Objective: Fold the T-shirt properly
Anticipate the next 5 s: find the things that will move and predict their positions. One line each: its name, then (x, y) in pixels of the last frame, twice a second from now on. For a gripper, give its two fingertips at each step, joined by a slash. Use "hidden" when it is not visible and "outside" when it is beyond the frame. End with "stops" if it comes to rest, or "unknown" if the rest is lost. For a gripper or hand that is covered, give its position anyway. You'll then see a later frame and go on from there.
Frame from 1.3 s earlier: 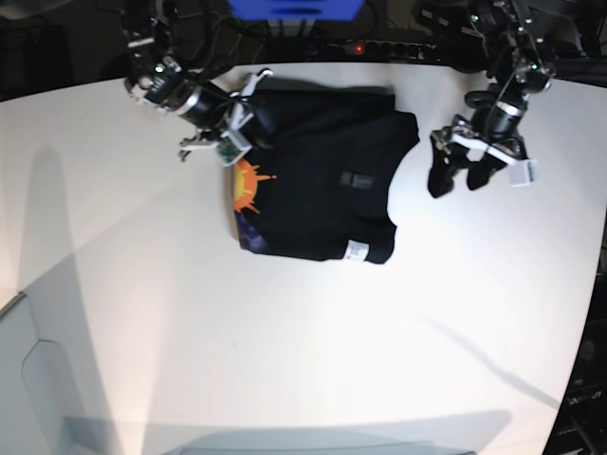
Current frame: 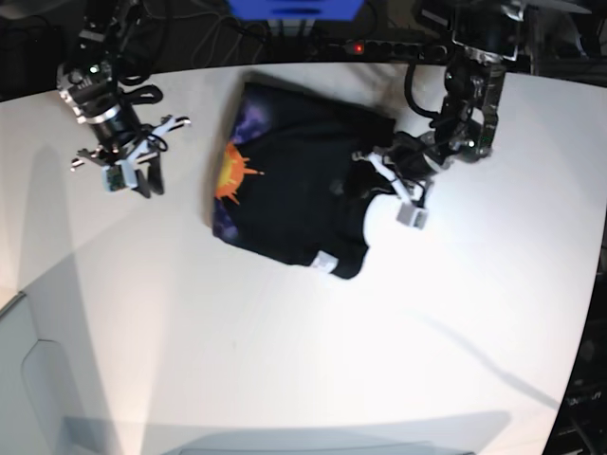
black T-shirt with sun print: (297, 178) (268, 178) (240, 177) (244, 182) (249, 187) (253, 192) (253, 192) (253, 192) (247, 188) stops
robot's left gripper: (354, 191)/(350, 190) (291, 212)/(289, 208) (247, 220)/(247, 215) (255, 234)/(255, 229) (270, 272)/(268, 234) (266, 314)/(266, 272) (541, 304)/(505, 284) (596, 220)/(561, 211) outside/(580, 192) outside/(593, 165) outside/(591, 151)
robot's right gripper: (163, 192)/(153, 195) (116, 188)/(106, 189) (105, 176)/(95, 176) (105, 182)/(95, 182) (106, 185)/(96, 185) (133, 195)/(123, 196) (164, 202)/(162, 203) (184, 176)/(182, 176) (172, 171)/(170, 171) (300, 131)/(298, 132) (303, 123)/(302, 123)

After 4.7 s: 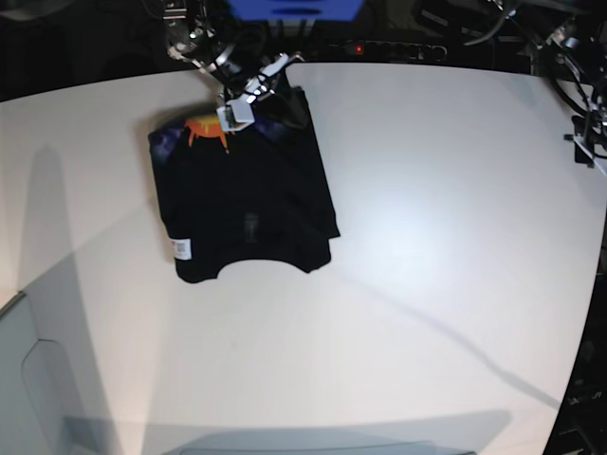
robot's left gripper: outside/(593, 159) outside/(592, 151) outside/(591, 151) outside/(592, 151) outside/(598, 148) outside/(597, 146) outside/(584, 134) outside/(584, 135) (602, 115)/(578, 112) (553, 15)/(553, 15) outside
robot's right gripper: (303, 123)/(302, 124) (301, 125)/(299, 126) (287, 117)/(286, 117) (301, 127)/(300, 128) (306, 106)/(304, 106) (197, 171)/(196, 171) (146, 165)/(145, 165) (169, 149)/(167, 149) (145, 143)/(144, 143) (150, 43)/(149, 43) (155, 9)/(154, 9)

